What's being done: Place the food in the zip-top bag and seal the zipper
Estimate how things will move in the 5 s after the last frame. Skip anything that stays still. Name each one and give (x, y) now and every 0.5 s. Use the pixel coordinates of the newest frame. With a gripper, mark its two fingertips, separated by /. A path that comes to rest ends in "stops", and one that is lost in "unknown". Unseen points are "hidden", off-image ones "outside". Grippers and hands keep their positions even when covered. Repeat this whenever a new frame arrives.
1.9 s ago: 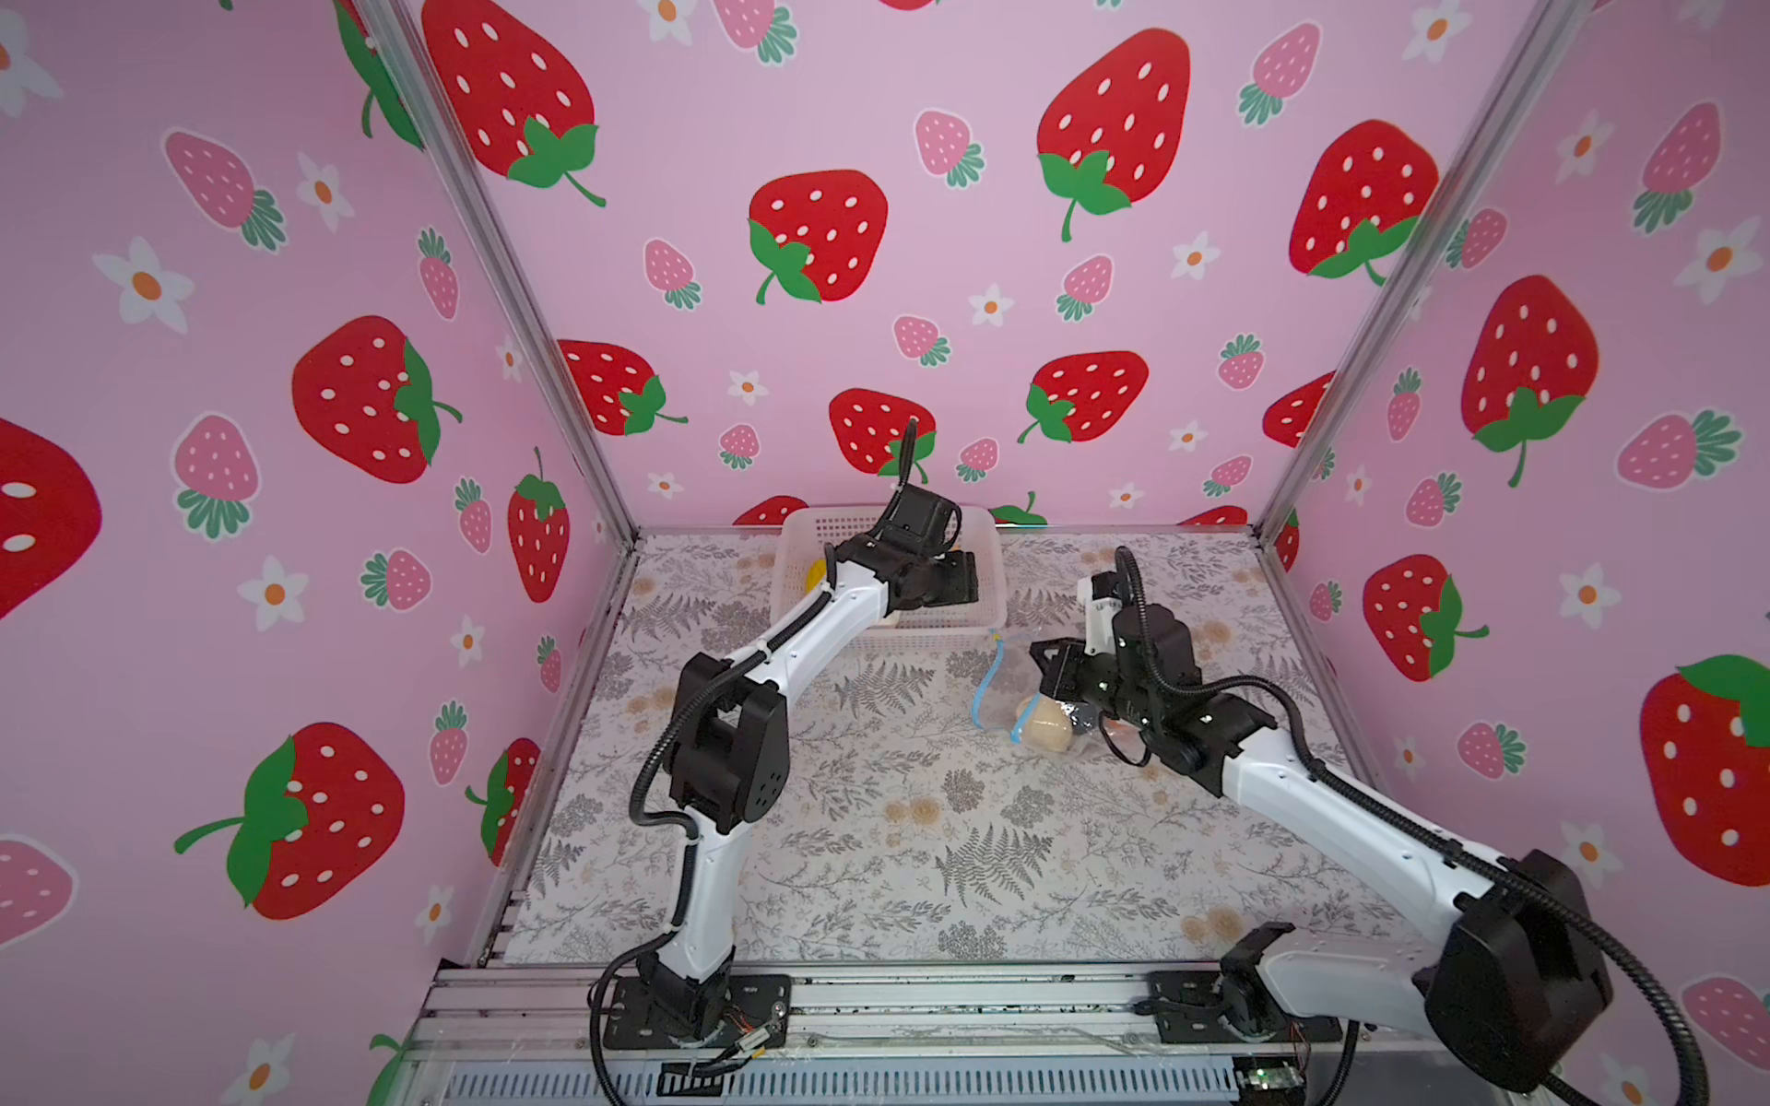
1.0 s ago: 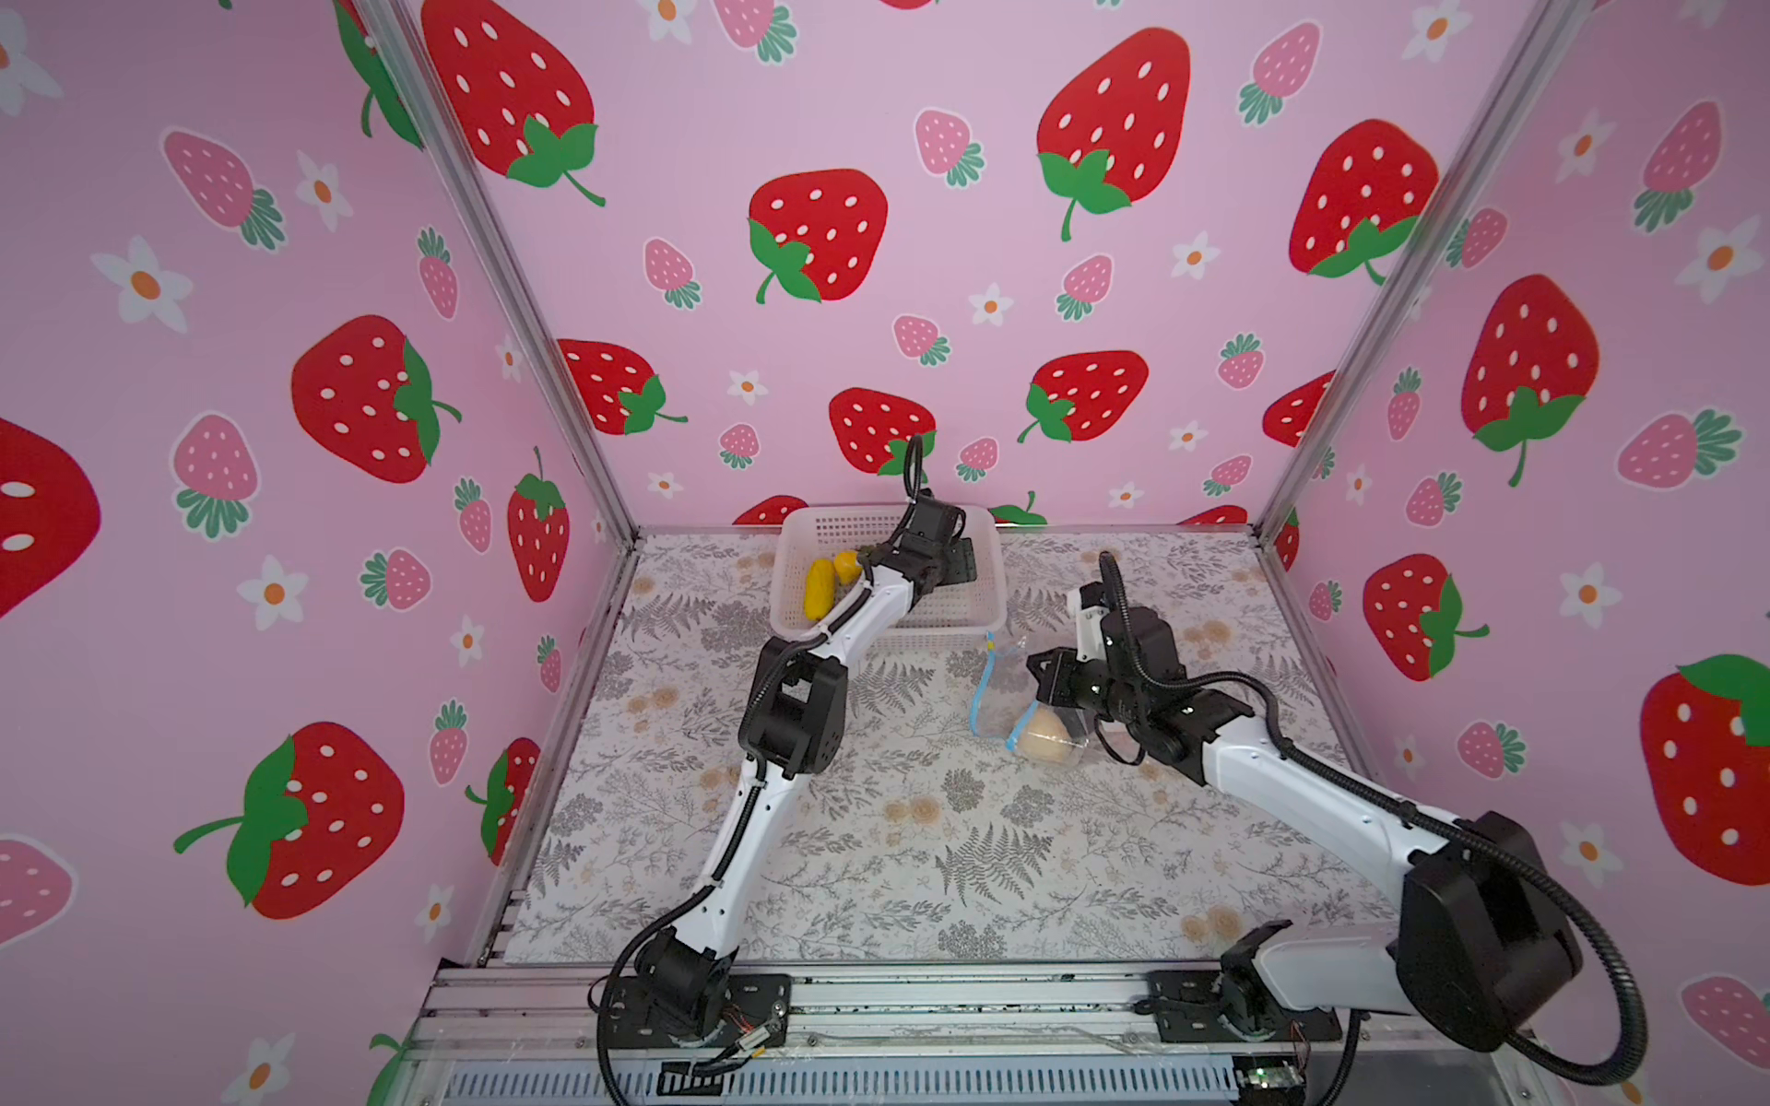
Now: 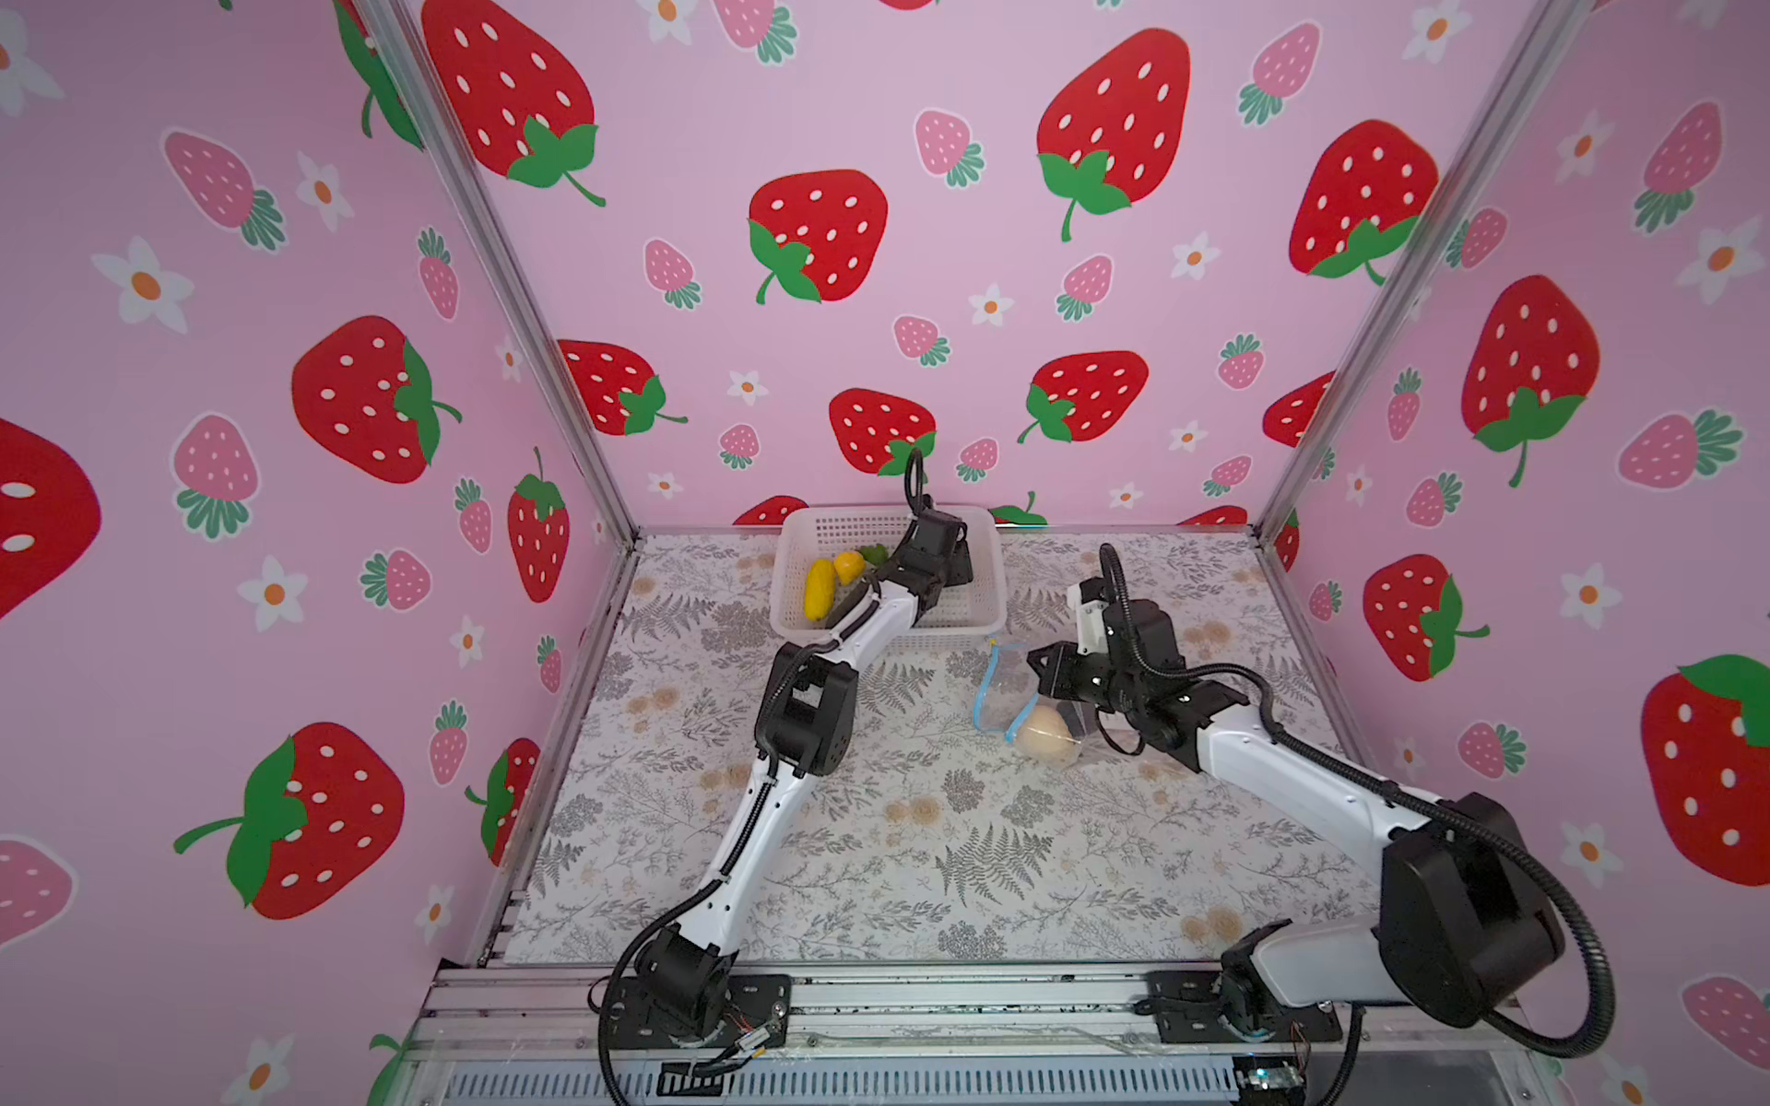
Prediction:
yellow-orange toy fruit: hidden hidden hidden (971, 608) (977, 648) (995, 671) (1007, 681) (1009, 705) (1005, 713) (1000, 705) (1001, 698)
robot's left gripper: (928, 560)/(965, 553) (932, 556)/(962, 552) (929, 544)/(961, 537) (944, 596)/(977, 586) (952, 664)/(984, 653) (972, 669)/(1003, 659) (989, 692)/(1021, 685) (997, 690)/(1039, 682) (997, 690)/(1040, 682) (988, 680)/(1028, 672) (955, 681)/(991, 675)

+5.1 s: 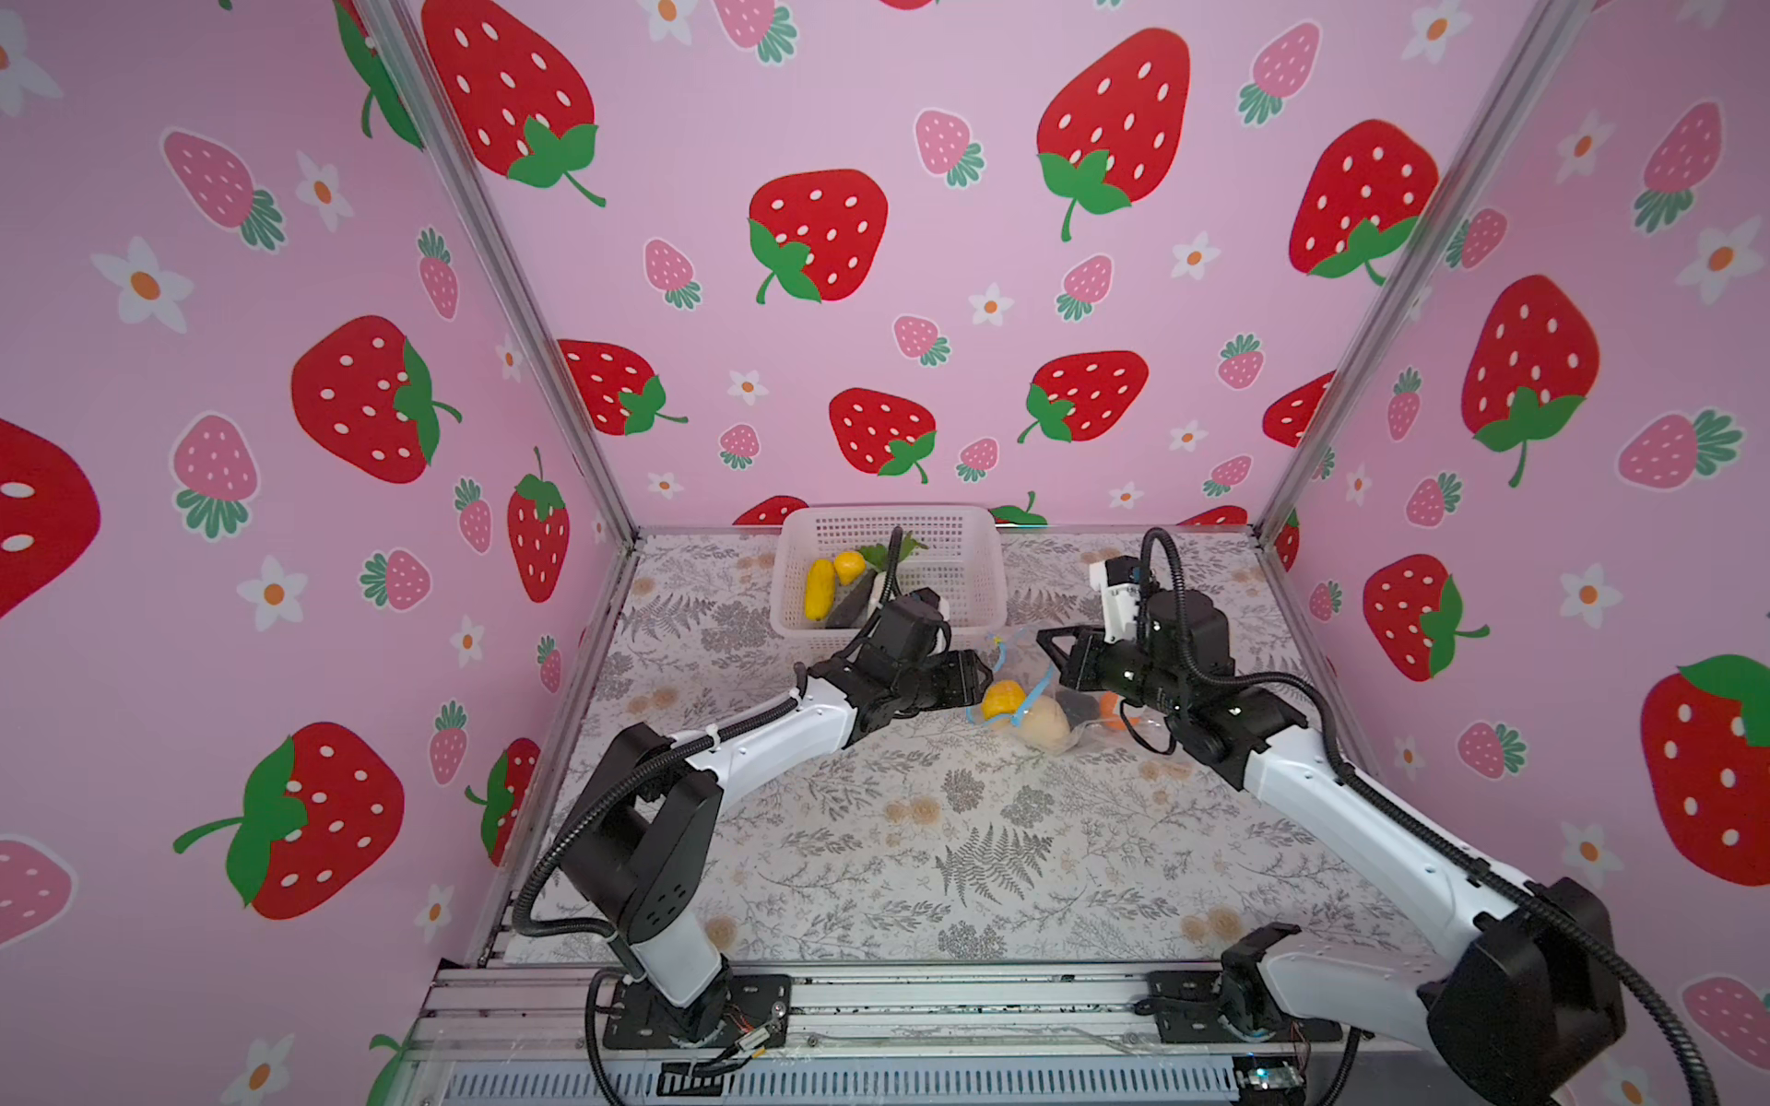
clear zip-top bag: (1062, 697) (1062, 697) (1064, 714) (1067, 723) (1067, 722) (1070, 717) (1079, 707) (1089, 695) (1098, 683) (1070, 691) (1044, 692)
yellow-orange toy fruit: (1001, 697) (1001, 694) (1023, 740) (1027, 757) hidden hidden hidden hidden (1051, 675) (1040, 701) (1028, 718)
beige potato: (1043, 722) (1040, 719) (1053, 737) (1057, 743) hidden hidden hidden hidden (1090, 722) (1072, 734) (1067, 741)
robot's left gripper: (956, 681)/(991, 676) (978, 664)/(1001, 663) (1001, 657)/(1003, 657) (1010, 661)/(1011, 661) (1011, 656)/(1011, 656) (1008, 655)/(1009, 655) (1003, 657)/(1004, 657) (997, 659)/(1014, 655) (984, 627)/(1024, 620) (948, 604)/(989, 594) (882, 551)/(927, 543)
robot's right gripper: (1039, 633)/(1040, 633) (1039, 632)/(1041, 632) (1054, 624)/(1056, 624) (1072, 630)/(1083, 631) (1012, 725)/(1057, 719) (995, 726)/(1036, 726) (1020, 724)/(1031, 725) (1058, 692)/(1059, 692) (1095, 619)/(1095, 619) (1082, 622)/(1082, 622) (1039, 630)/(1039, 630)

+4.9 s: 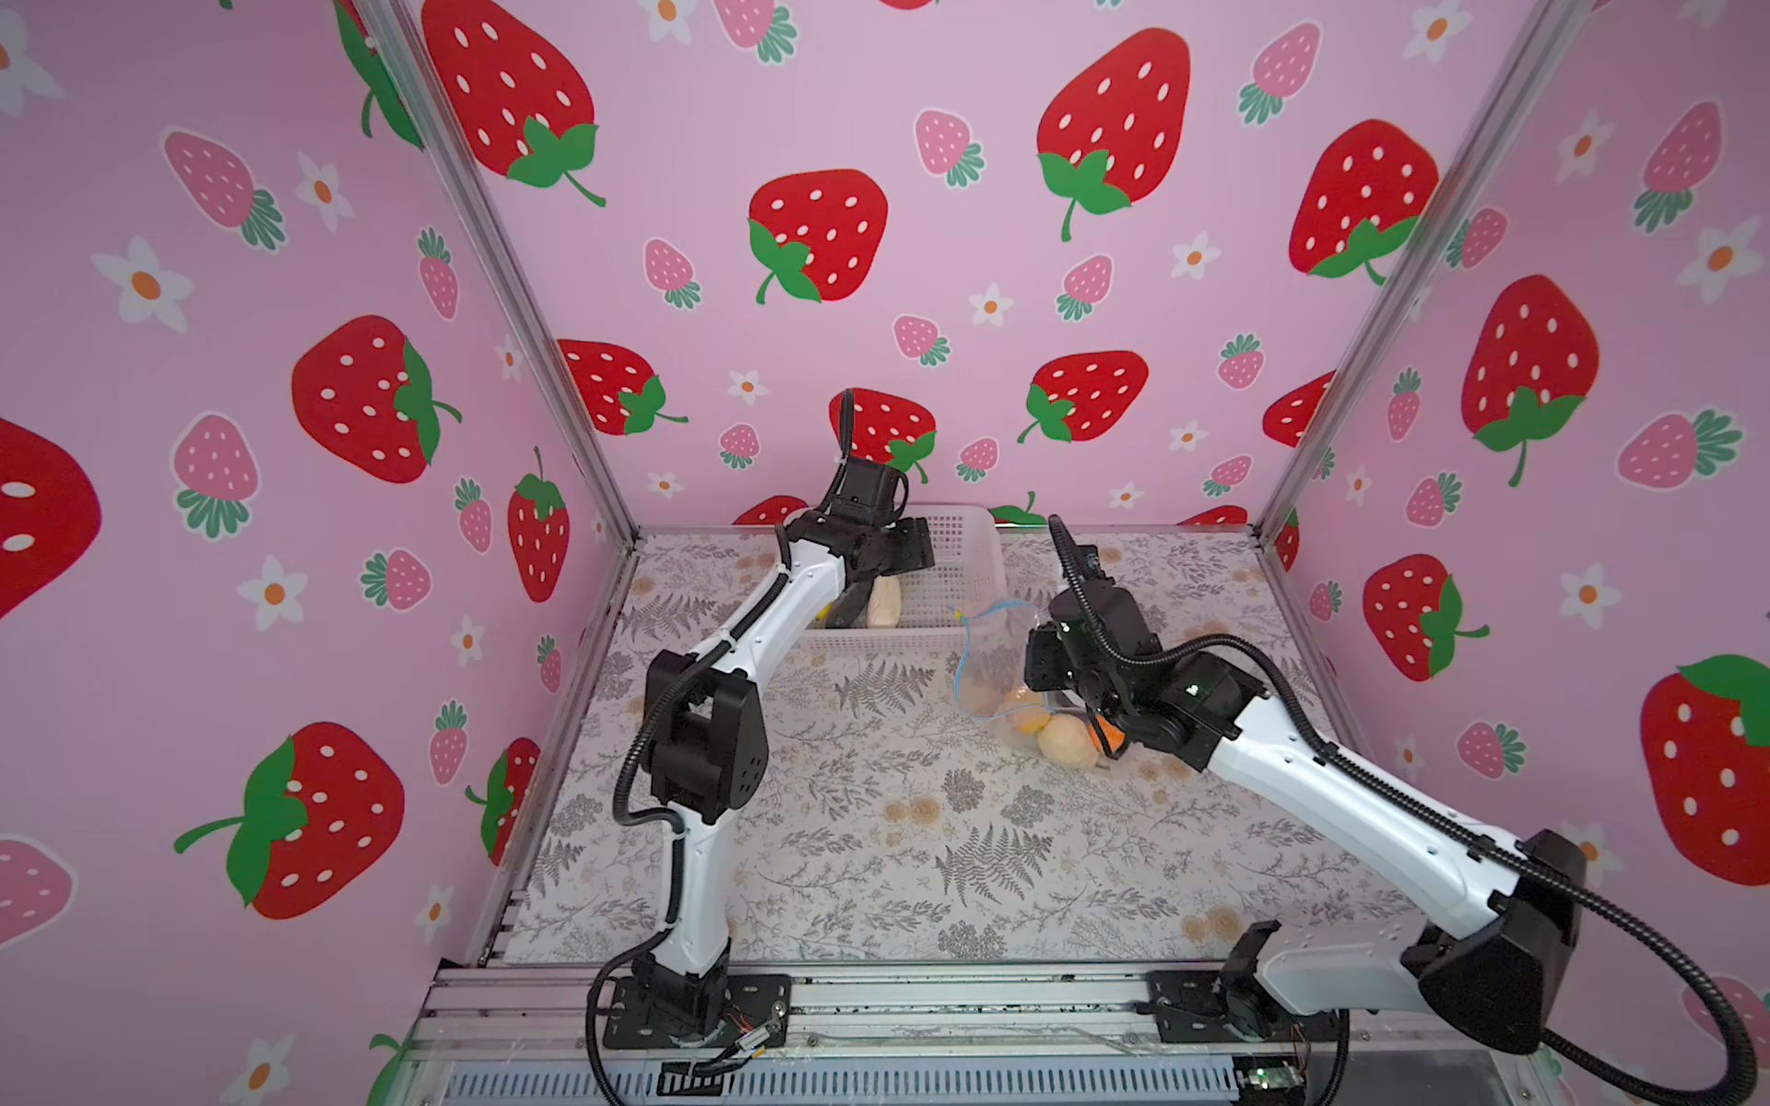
white radish with green leaves: (885, 586) (885, 586) (885, 586) (886, 586) (889, 581) (883, 558) (895, 560) (910, 572) (924, 583) (937, 593) (958, 615)
robot's left gripper: (886, 559)/(932, 549) (870, 577)/(915, 572) (875, 572)/(917, 569) (878, 587)/(915, 585) (884, 586)/(907, 585) (876, 551)/(899, 545) (880, 544)/(906, 535) (894, 553)/(921, 544) (904, 557)/(930, 547) (912, 570)/(939, 561) (930, 585)/(962, 579)
robot's right gripper: (1041, 628)/(1041, 628) (1032, 626)/(1032, 626) (1002, 639)/(1002, 639) (1002, 640)/(1003, 640) (1004, 639)/(1004, 639) (1009, 632)/(1009, 632) (1008, 617)/(1008, 617) (995, 606)/(995, 606) (984, 612)/(984, 612) (993, 594)/(993, 594) (991, 587)/(991, 587)

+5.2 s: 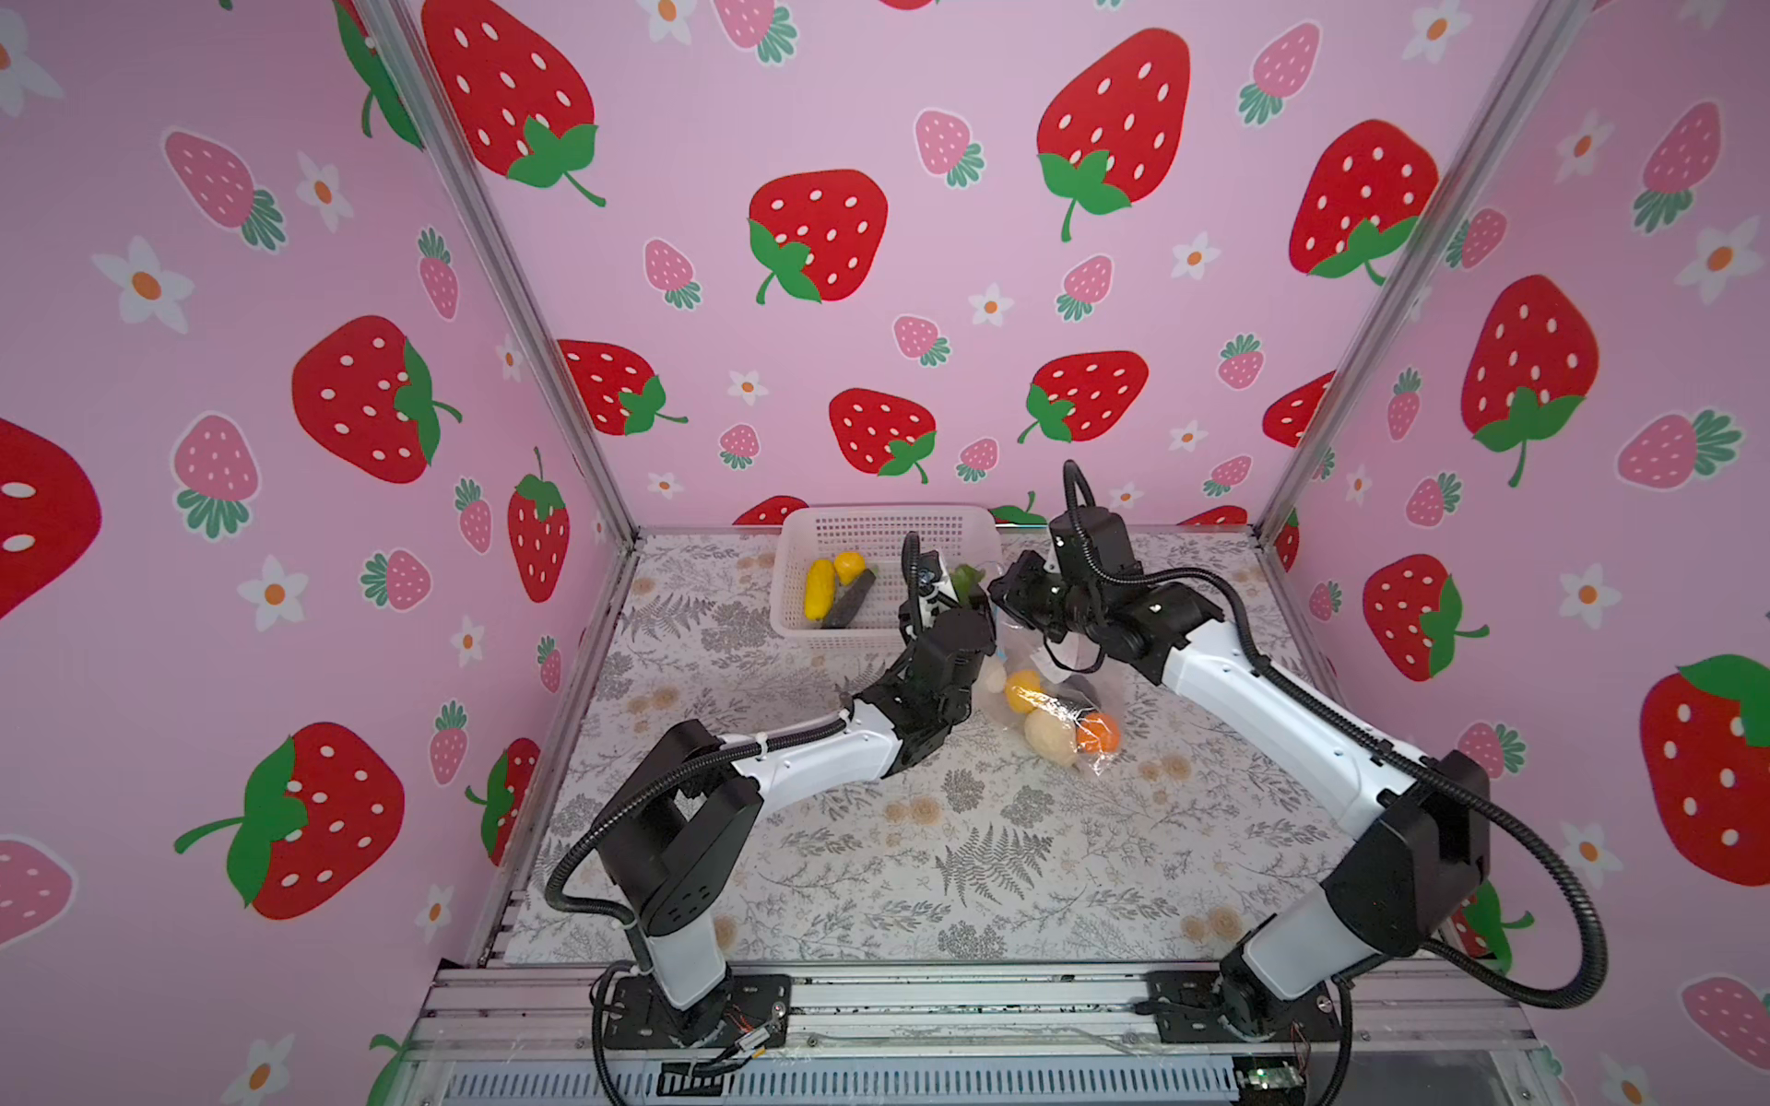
yellow-orange toy fruit: (1023, 691) (1032, 688) (1040, 680) (1042, 658) (1034, 664) stops
white radish with green leaves: (968, 628) (985, 633) (993, 622) (1009, 615) (1006, 625) (1001, 634) (998, 639) stops
robot's left gripper: (929, 586)/(973, 578) (915, 579)/(968, 571) (894, 595)/(934, 581) (933, 608)/(962, 594) (890, 565)/(933, 552) (845, 586)/(888, 581) (855, 588)/(887, 591) (855, 589)/(883, 592) (874, 596)/(886, 594) (874, 566)/(886, 563) (861, 539)/(872, 533)
robot's right gripper: (995, 581)/(995, 581) (1006, 575)/(1006, 576) (1026, 562)/(1026, 563) (1039, 544)/(1040, 545) (1033, 555)/(1034, 556) (1022, 556)/(1023, 557) (1020, 559)/(1021, 561) (1018, 561)/(1020, 562) (1017, 570)/(1019, 572) stops

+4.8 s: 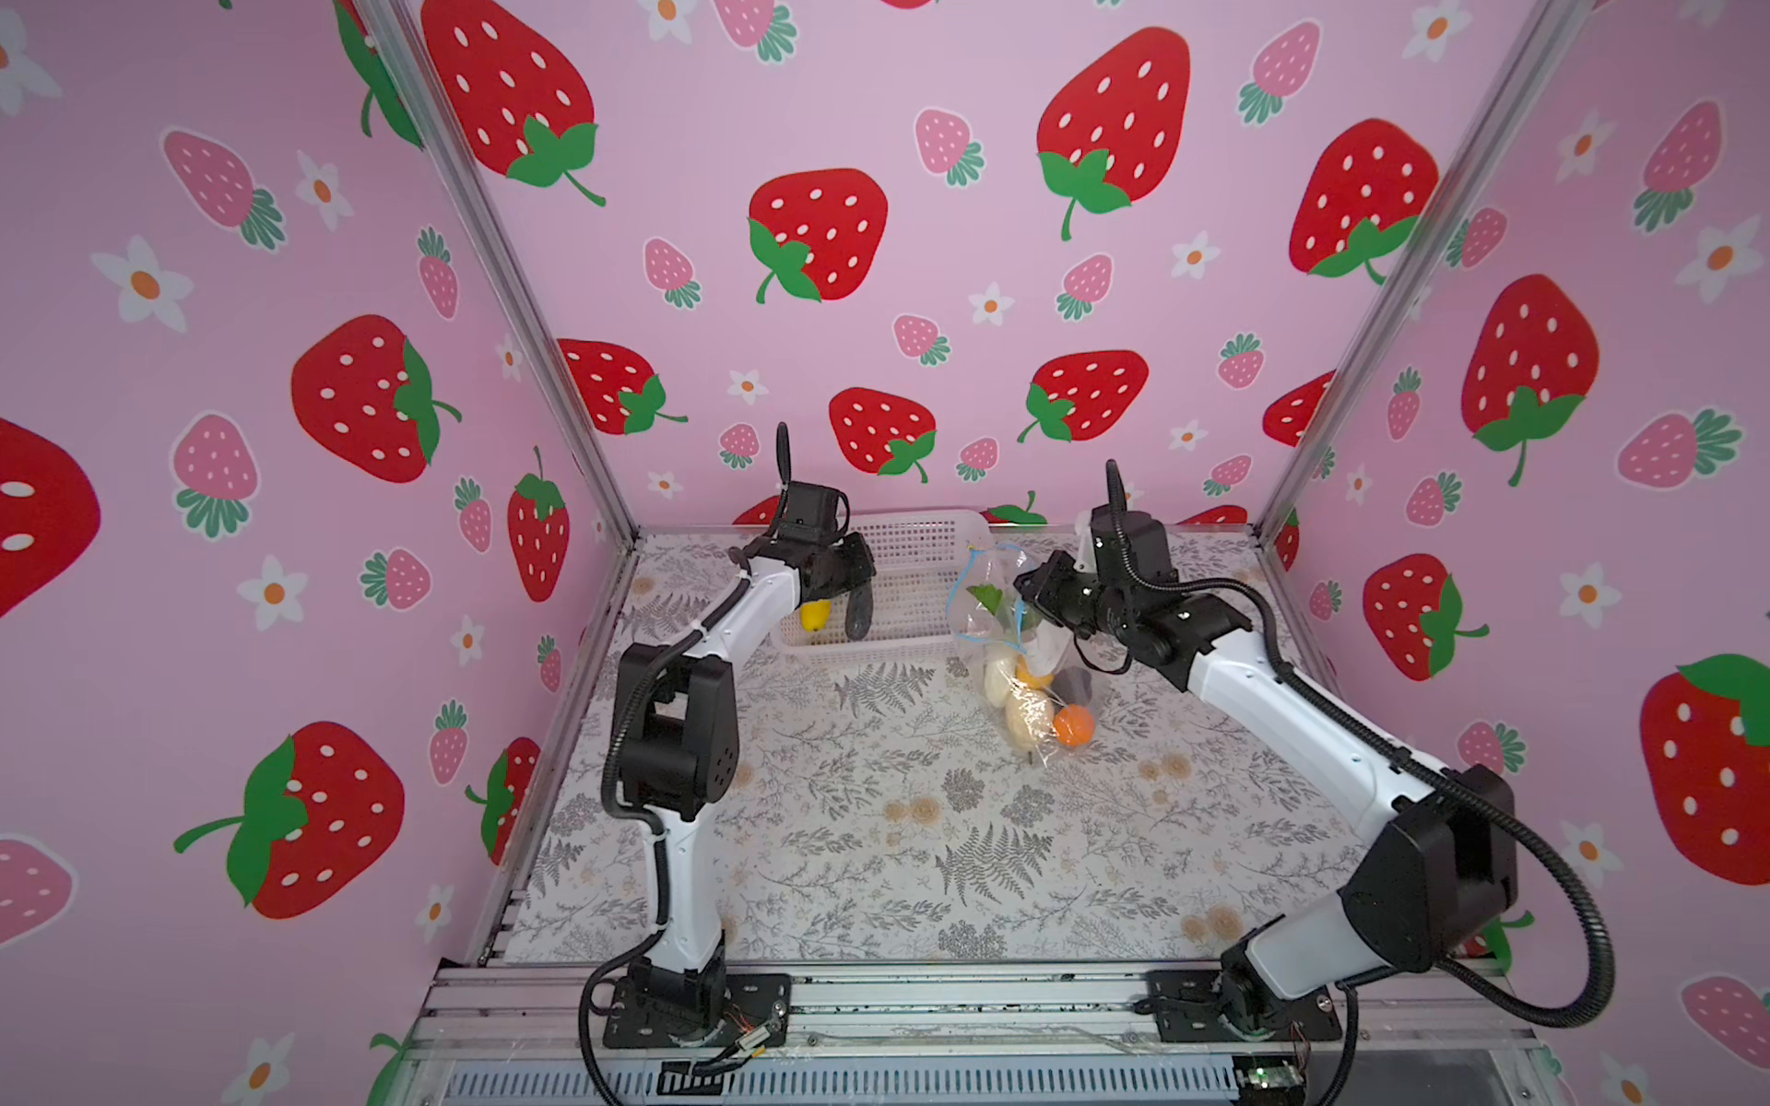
dark purple eggplant: (857, 597) (907, 564) (943, 574) (956, 567) (963, 571) (965, 579) (966, 589) (970, 605) (974, 620) (975, 634) (970, 643)
robot's left gripper: (861, 571)/(872, 566) (896, 530)/(908, 522) (932, 540)/(946, 534) (937, 530)/(951, 524) (951, 539)/(965, 533) (952, 541)/(966, 534) (946, 545)/(969, 535) (944, 548)/(972, 537) (872, 532)/(914, 517) (833, 574)/(871, 569) (803, 588)/(841, 583)

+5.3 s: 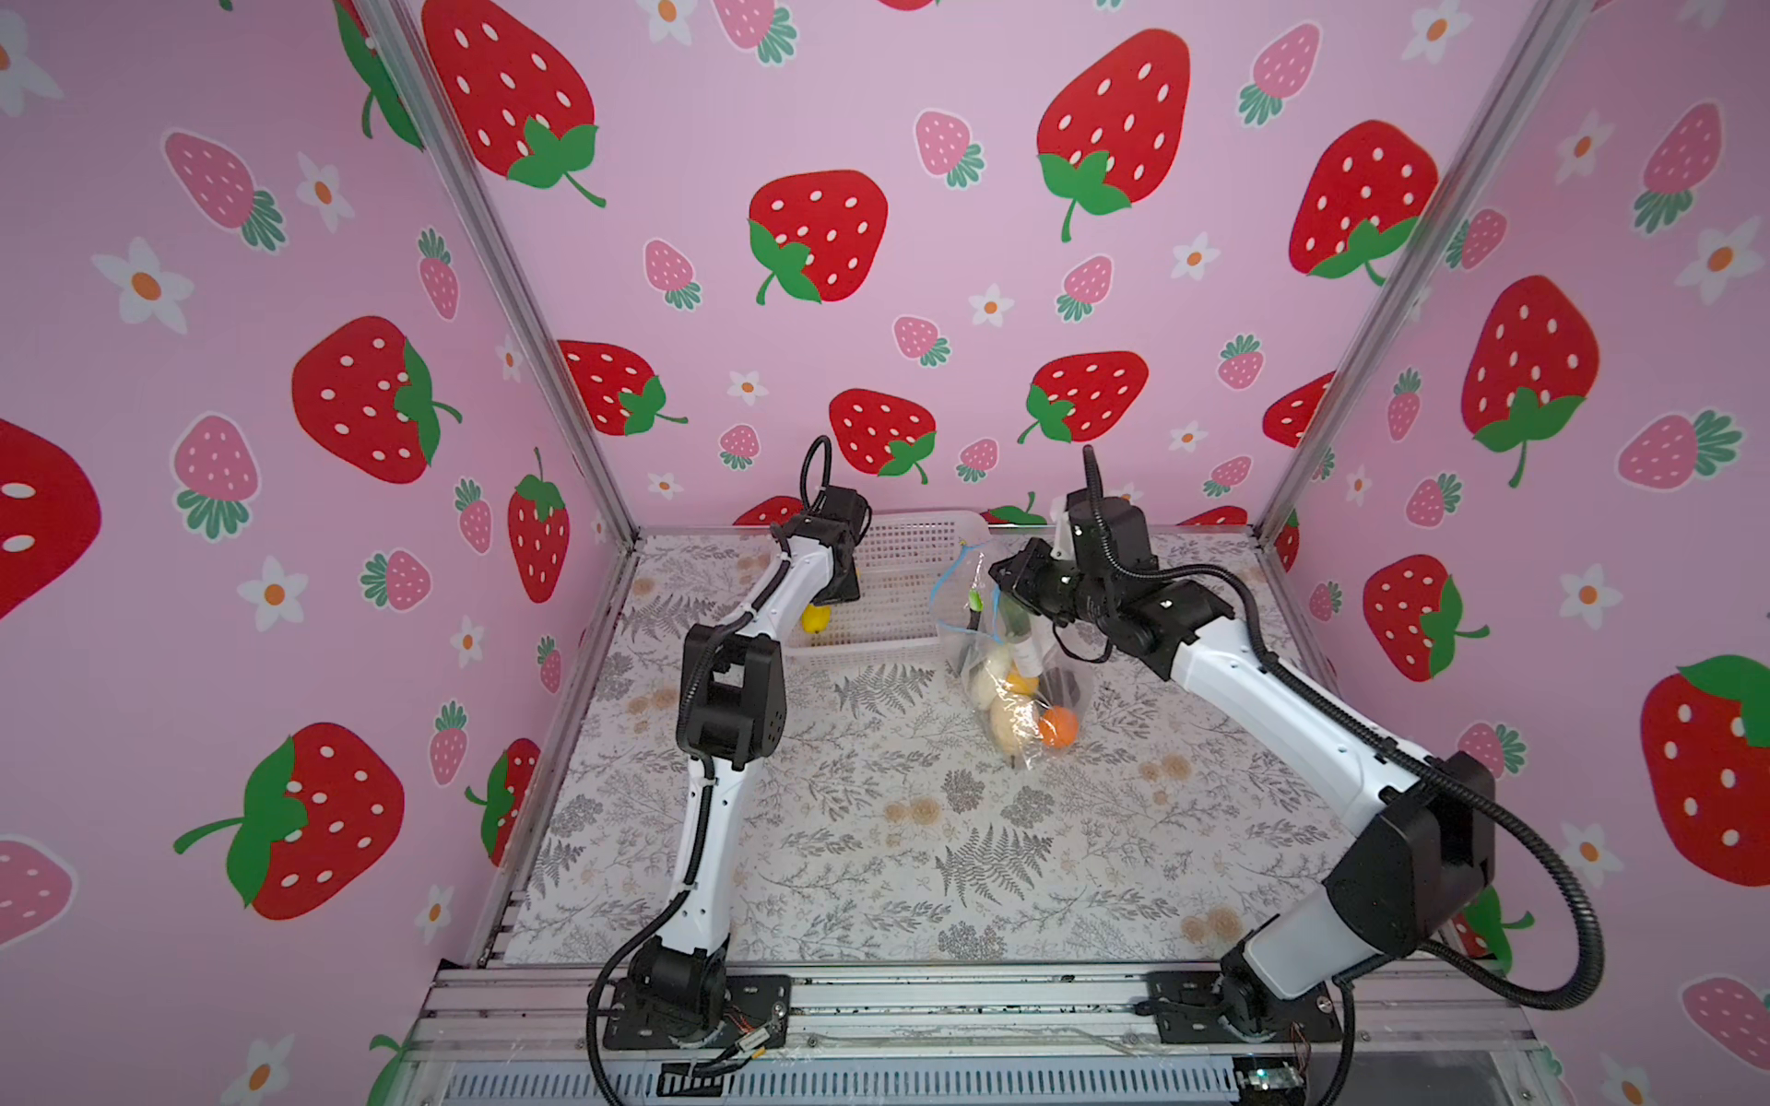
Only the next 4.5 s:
yellow corn cob: (816, 603) (816, 603) (821, 601) (826, 598) (837, 597) (857, 602) (902, 594) (951, 583) (967, 578) (972, 574)
robot's left gripper: (800, 598)/(838, 593) (802, 603)/(838, 597) (806, 612)/(840, 606) (811, 611)/(839, 606) (826, 595)/(851, 590) (847, 607)/(872, 601) (895, 621)/(916, 614) (953, 597)/(972, 590) (969, 601)/(986, 593) (977, 596)/(993, 588)

